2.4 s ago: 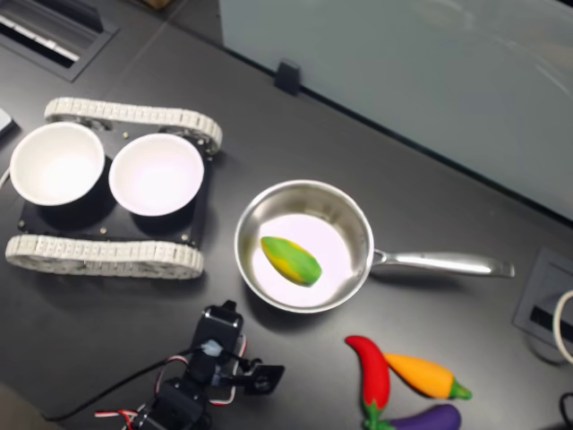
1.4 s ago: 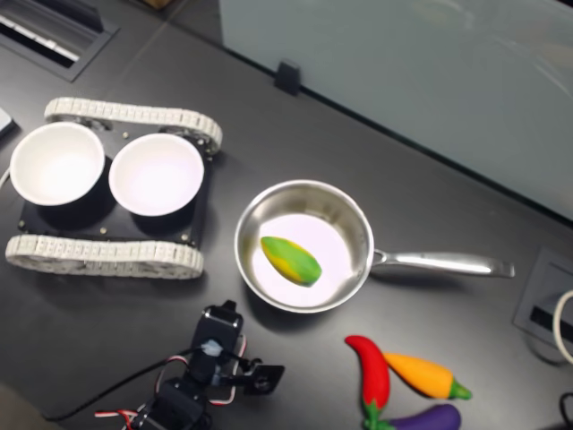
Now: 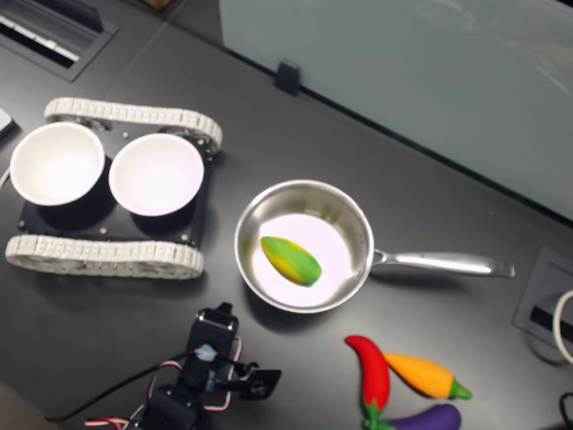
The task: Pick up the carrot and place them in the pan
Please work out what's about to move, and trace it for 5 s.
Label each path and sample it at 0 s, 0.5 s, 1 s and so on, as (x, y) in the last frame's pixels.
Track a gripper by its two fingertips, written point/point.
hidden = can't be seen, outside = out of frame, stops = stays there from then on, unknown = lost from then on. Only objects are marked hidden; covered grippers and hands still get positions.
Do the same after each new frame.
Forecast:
robot's right gripper: (233, 302)/(232, 303) (252, 311)/(251, 312) (267, 320)/(266, 321) (285, 329)/(283, 330) (321, 338)/(319, 338) (352, 349)/(350, 349) (389, 365)/(387, 365) (426, 382)/(423, 382) (458, 387)/(442, 388) (491, 387)/(431, 390) (485, 383)/(415, 391)

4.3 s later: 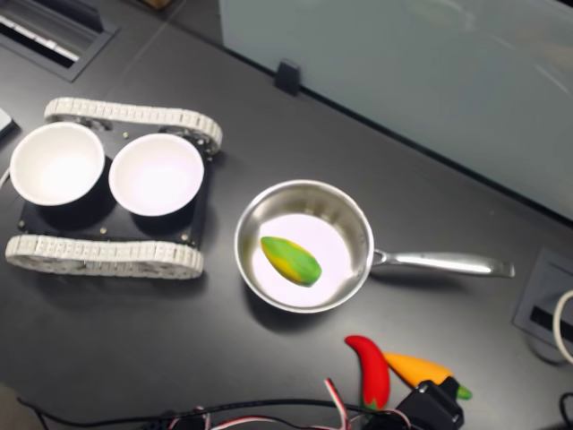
orange toy carrot: (427, 376) (427, 376) (427, 376) (427, 376) (426, 376) (426, 376) (424, 377) (428, 383) (436, 383) (442, 378) (418, 348)
robot's right gripper: (478, 390)/(438, 391) (487, 385)/(418, 390) (471, 388)/(405, 397) (461, 374)/(398, 387) (468, 380)/(408, 392) (451, 378)/(405, 390) (420, 385)/(410, 387) (428, 388)/(423, 389) (443, 379)/(438, 380) (457, 370)/(451, 370) (451, 346)/(446, 346)

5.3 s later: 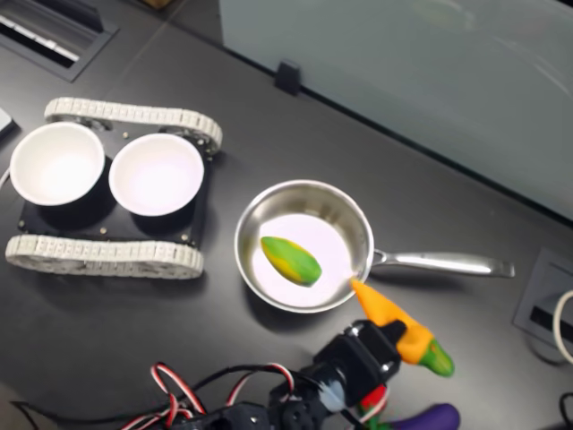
orange toy carrot: (403, 330) (374, 300) (345, 271) (316, 241) (307, 237) (302, 233) (296, 234) (300, 233) (305, 231) (304, 236) (304, 236)
robot's right gripper: (427, 317)/(422, 318) (380, 264)/(376, 266) (342, 239)/(338, 241) (328, 237)/(325, 239) (318, 234)/(315, 237) (305, 233)/(302, 236) (301, 238)/(298, 241) (318, 224)/(298, 241) (327, 197)/(288, 235) (326, 183)/(282, 228) (308, 196)/(274, 229)

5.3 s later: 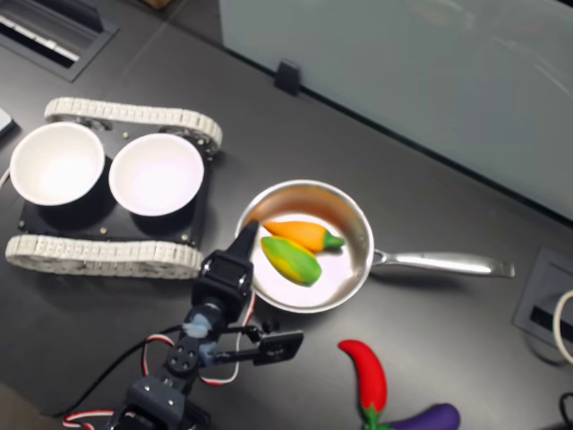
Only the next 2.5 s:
robot's right gripper: (275, 220)/(263, 231) (252, 249)/(251, 250) (244, 266)/(243, 267) (243, 284)/(241, 286) (239, 301)/(238, 302) (239, 301)/(238, 302)

